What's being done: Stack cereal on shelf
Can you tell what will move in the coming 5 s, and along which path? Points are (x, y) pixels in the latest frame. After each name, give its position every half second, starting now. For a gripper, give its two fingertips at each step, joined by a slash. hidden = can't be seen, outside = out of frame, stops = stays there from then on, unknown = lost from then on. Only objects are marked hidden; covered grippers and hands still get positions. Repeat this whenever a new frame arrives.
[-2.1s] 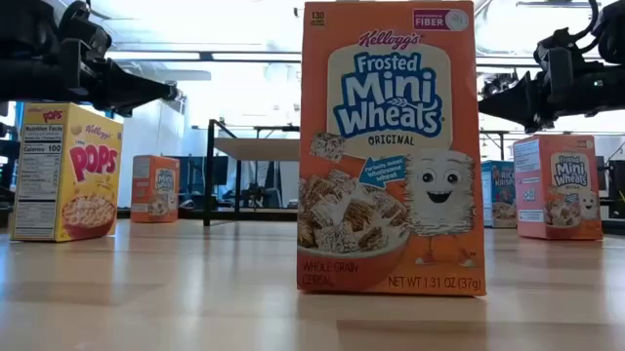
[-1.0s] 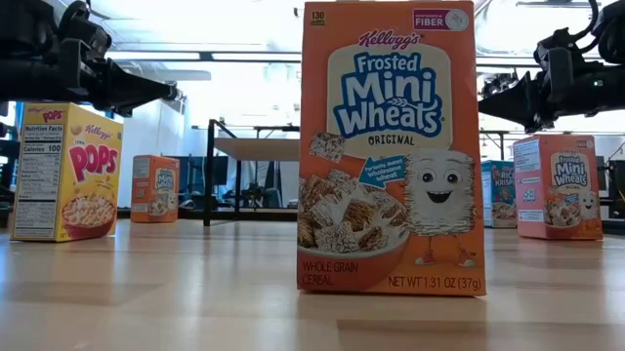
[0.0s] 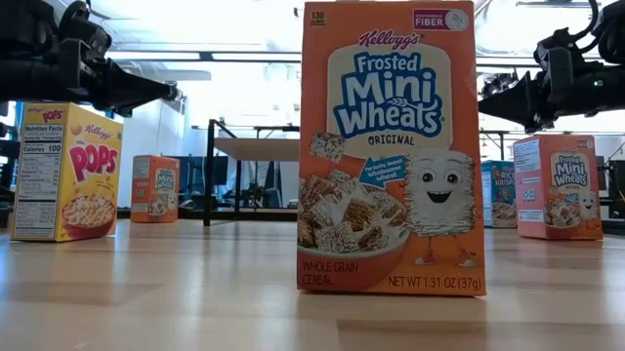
robot's left gripper: (171, 91)/(171, 91) (172, 89)/(171, 89) (172, 80)/(172, 80) (172, 78)/(172, 78) (174, 83)/(174, 83) (174, 85)/(174, 85) (174, 82)/(174, 82) (174, 97)/(174, 97) stops
robot's right gripper: (473, 108)/(473, 108) (473, 108)/(473, 108) (473, 108)/(473, 108) (474, 79)/(474, 79) (476, 26)/(476, 27) (473, 77)/(475, 77) (492, 120)/(487, 115) (493, 155)/(483, 150) (492, 171)/(479, 165) (493, 173)/(482, 169) (493, 173)/(485, 170)

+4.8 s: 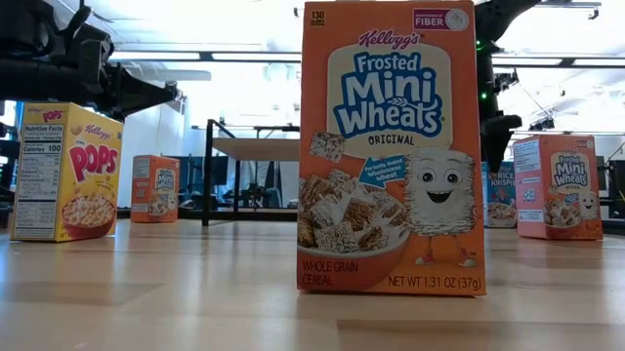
blue Rice Krispies box: (500, 194) (502, 194) (503, 170) hidden hidden hidden hidden hidden hidden hidden hidden
robot's right gripper: (493, 173)/(485, 170) (495, 171)/(488, 168) (498, 144)/(494, 142) (456, 66)/(458, 64) (389, 45)/(391, 45) (389, 100)/(388, 98) (384, 101)/(383, 98) (376, 100)/(376, 97) (373, 99)/(374, 96) (370, 96)/(371, 93) (403, 53)/(405, 53)

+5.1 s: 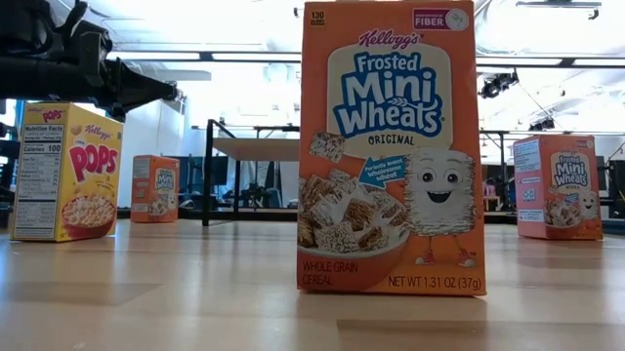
robot's right gripper: (410, 59)/(411, 59) (415, 115)/(415, 115) (398, 133)/(398, 133) (377, 141)/(377, 141) (359, 140)/(359, 140) (361, 127)/(361, 127) (334, 130)/(334, 130) (326, 138)/(326, 138) (325, 79)/(332, 79) (329, 91)/(339, 93) (326, 101)/(335, 105)

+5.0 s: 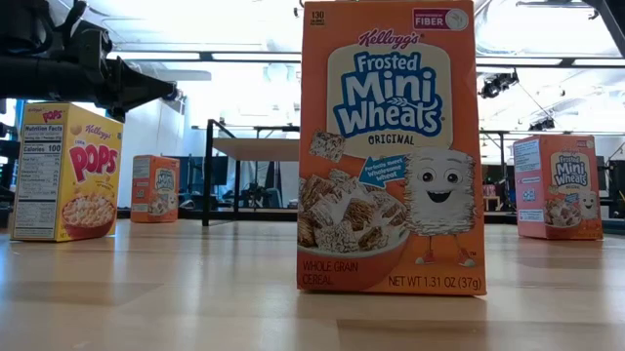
robot's right gripper: (326, 101)/(335, 105) (330, 99)/(335, 102) (365, 90)/(366, 94) (376, 96)/(376, 99) (378, 101)/(377, 104) (379, 110)/(378, 112) (384, 111)/(383, 112) (384, 106)/(384, 107) (383, 72)/(385, 74) (377, 65)/(377, 66) (381, 50)/(381, 51)

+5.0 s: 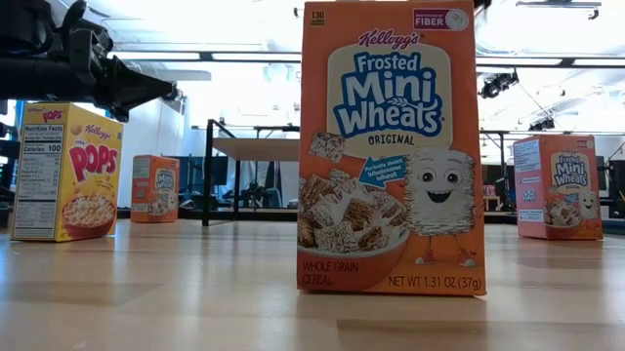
robot's right gripper: (381, 50)/(381, 51) (339, 59)/(354, 75) (328, 113)/(337, 118) (329, 133)/(334, 138) (335, 154)/(338, 156) (333, 163)/(336, 164) (334, 156)/(336, 158) (320, 67)/(322, 74) (330, 70)/(332, 72) (346, 88)/(348, 89) (340, 103)/(342, 103)

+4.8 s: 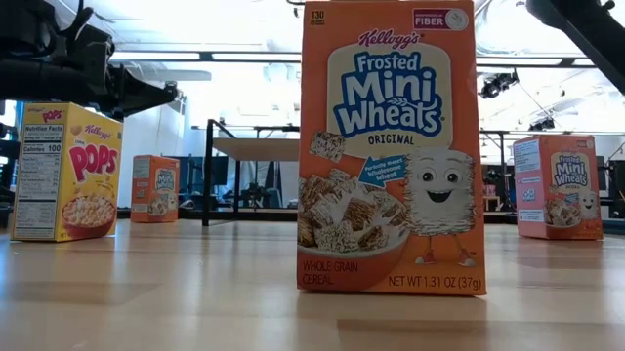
robot's left gripper: (175, 98)/(175, 98) (175, 98)/(175, 98) (175, 98)/(175, 98) (175, 96)/(175, 96) (181, 85)/(181, 85) (228, 69)/(228, 69) (273, 89)/(273, 89) (290, 118)/(290, 118) (296, 127)/(296, 127) (306, 123)/(306, 123) (312, 116)/(312, 116)
robot's right gripper: (343, 96)/(344, 97) (335, 102)/(338, 101) (335, 91)/(338, 89) (348, 76)/(349, 76) (341, 73)/(341, 73) (347, 85)/(347, 85) (348, 84)/(348, 84) (349, 86)/(349, 86) (335, 102)/(335, 102) (327, 116)/(327, 116) (334, 120)/(334, 120)

